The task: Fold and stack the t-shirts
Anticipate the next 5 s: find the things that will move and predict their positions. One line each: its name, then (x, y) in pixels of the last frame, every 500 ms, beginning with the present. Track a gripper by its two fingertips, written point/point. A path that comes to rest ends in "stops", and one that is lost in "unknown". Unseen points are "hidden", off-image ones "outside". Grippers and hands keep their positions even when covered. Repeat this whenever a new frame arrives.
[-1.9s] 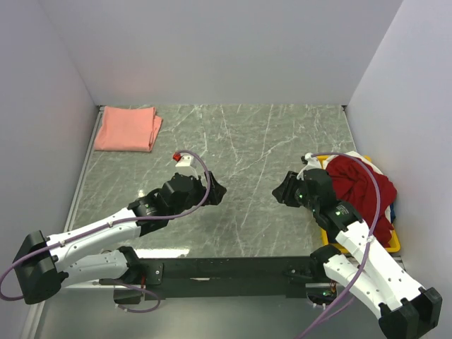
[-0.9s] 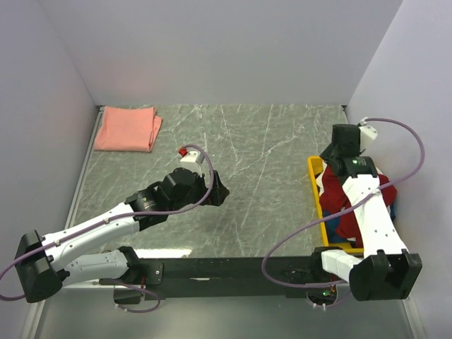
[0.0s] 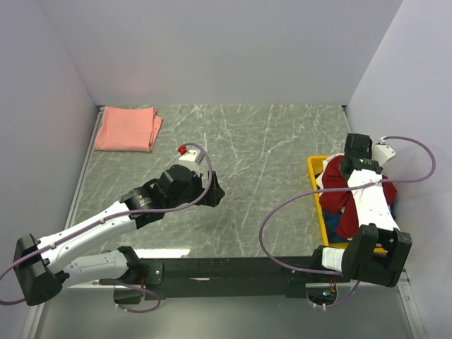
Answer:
dark red t-shirt: (357, 198) (357, 197) (325, 157) (266, 159) (245, 173) (237, 186) (237, 186) (236, 184) (226, 181) (214, 181) (217, 165)
robot's left gripper: (201, 188)/(223, 193) (199, 187)/(221, 191) (196, 182)/(218, 184) (188, 169)/(208, 166) (189, 192)/(206, 188) (205, 213)/(222, 213) (212, 215)/(223, 215) (206, 202)/(206, 202) (174, 173)/(174, 173) (134, 140)/(134, 140) (93, 133)/(93, 133)
robot's right gripper: (353, 175)/(359, 183) (355, 176)/(355, 176) (331, 135)/(331, 135) (269, 121)/(269, 121) (254, 174)/(262, 176) (264, 199)/(272, 202) (267, 205)/(275, 207) (262, 205)/(268, 207) (272, 182)/(272, 182) (305, 141)/(305, 141) (343, 119)/(343, 119)

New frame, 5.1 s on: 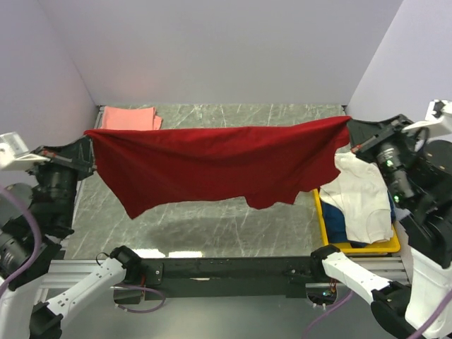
dark red t-shirt: (218, 162) (215, 167) (213, 188) (214, 178) (214, 175) (214, 175) (214, 175) (214, 174) (214, 169) (214, 163) (222, 147)
robot's left gripper: (89, 133)/(89, 133) (67, 122)/(67, 122) (152, 118)/(152, 118) (123, 129)/(136, 117) (126, 189)/(134, 176) (130, 207)/(138, 194) (135, 206)/(137, 202) (133, 193)/(133, 193) (130, 183)/(130, 183) (128, 176)/(128, 176) (97, 121)/(97, 121)
robot's right gripper: (348, 117)/(348, 117) (361, 108)/(361, 108) (276, 119)/(276, 119) (277, 124)/(284, 127) (283, 171)/(288, 174) (283, 177)/(288, 180) (283, 178)/(287, 181) (283, 182)/(288, 184) (279, 185)/(284, 189) (280, 184)/(280, 184) (320, 120)/(320, 120)

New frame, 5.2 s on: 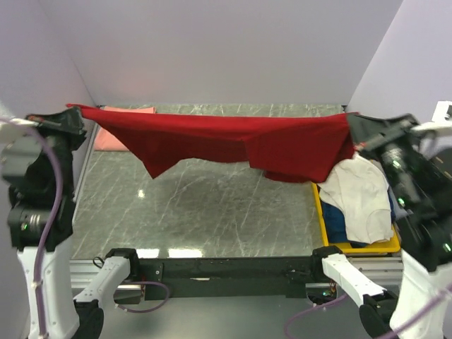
dark red t-shirt: (226, 141) (220, 176) (218, 151) (218, 126) (219, 135) (216, 139) (215, 142) (214, 142) (214, 146) (216, 156) (218, 159)
robot's left gripper: (76, 106)/(76, 106) (87, 81)/(87, 81) (93, 27)/(93, 27) (112, 96)/(112, 96) (135, 163)/(135, 163) (134, 169)/(134, 169) (131, 166)/(131, 166) (130, 167)/(130, 167) (128, 175)/(128, 175) (124, 187)/(124, 187) (135, 190)/(135, 190)
robot's right gripper: (348, 111)/(348, 111) (333, 90)/(333, 90) (310, 34)/(310, 34) (297, 99)/(297, 99) (284, 163)/(288, 167) (275, 181)/(280, 184) (278, 187)/(283, 190) (279, 188)/(279, 188) (290, 181)/(290, 181) (297, 201)/(297, 201) (291, 197)/(291, 197)

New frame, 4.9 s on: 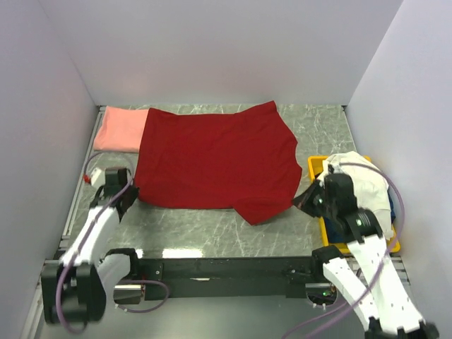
dark red t-shirt: (218, 160) (219, 153) (219, 150) stops
robot's left gripper: (133, 193)/(134, 193) (135, 171)/(135, 170) (136, 162)/(136, 162) (138, 157)/(138, 157) (139, 154)/(140, 154) (139, 152)/(144, 146) (138, 162)/(147, 152) (150, 160)/(159, 150) (155, 151)/(163, 142) (152, 162)/(161, 150) (144, 157)/(155, 143)
robot's right gripper: (292, 200)/(292, 200) (284, 171)/(284, 171) (288, 155)/(288, 155) (288, 147)/(288, 147) (289, 148)/(289, 148) (287, 145)/(290, 147) (276, 156)/(283, 160) (262, 168)/(269, 171) (257, 171)/(266, 175) (253, 175)/(261, 178) (251, 175)/(257, 178)

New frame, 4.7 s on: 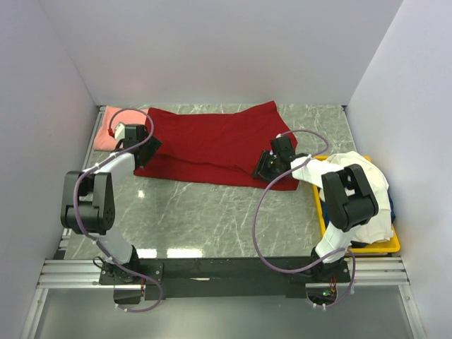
robot's left gripper: (148, 158)/(159, 145) (145, 166)/(155, 152) (145, 171)/(153, 159) (145, 174)/(153, 162) (146, 176)/(152, 167) (146, 173)/(151, 166) (146, 170)/(151, 162) (149, 169)/(153, 160) (146, 169)/(151, 162) (142, 173)/(146, 165) (137, 176)/(142, 164)
robot's right gripper: (252, 176)/(259, 179) (251, 173)/(255, 175) (250, 160)/(250, 160) (241, 149)/(247, 151) (252, 139)/(259, 141) (258, 161)/(258, 161) (249, 150)/(254, 151) (242, 149)/(251, 151) (253, 142)/(263, 145) (279, 180)/(288, 185) (282, 186)/(289, 191)

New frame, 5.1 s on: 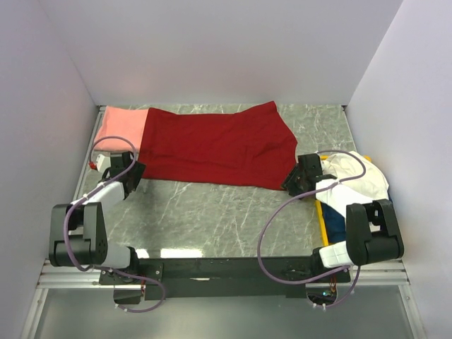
dark red t-shirt: (218, 148) (218, 148) (218, 148) (218, 159) (218, 173) (218, 182) stops
robot's left gripper: (137, 179)/(142, 167) (137, 181)/(142, 170) (137, 176)/(137, 176) (132, 183)/(132, 183) (124, 207)/(124, 207) (119, 215)/(122, 201) (127, 150)/(133, 141) (139, 133)/(147, 128) (146, 133)/(152, 130) (146, 135)/(150, 132) (146, 137)/(152, 133)
robot's right gripper: (282, 186)/(289, 192) (284, 185)/(290, 190) (287, 186)/(287, 186) (292, 183)/(292, 183) (295, 205)/(295, 205) (291, 206)/(304, 218) (279, 162)/(292, 170) (271, 138)/(284, 145) (268, 139)/(279, 145) stops

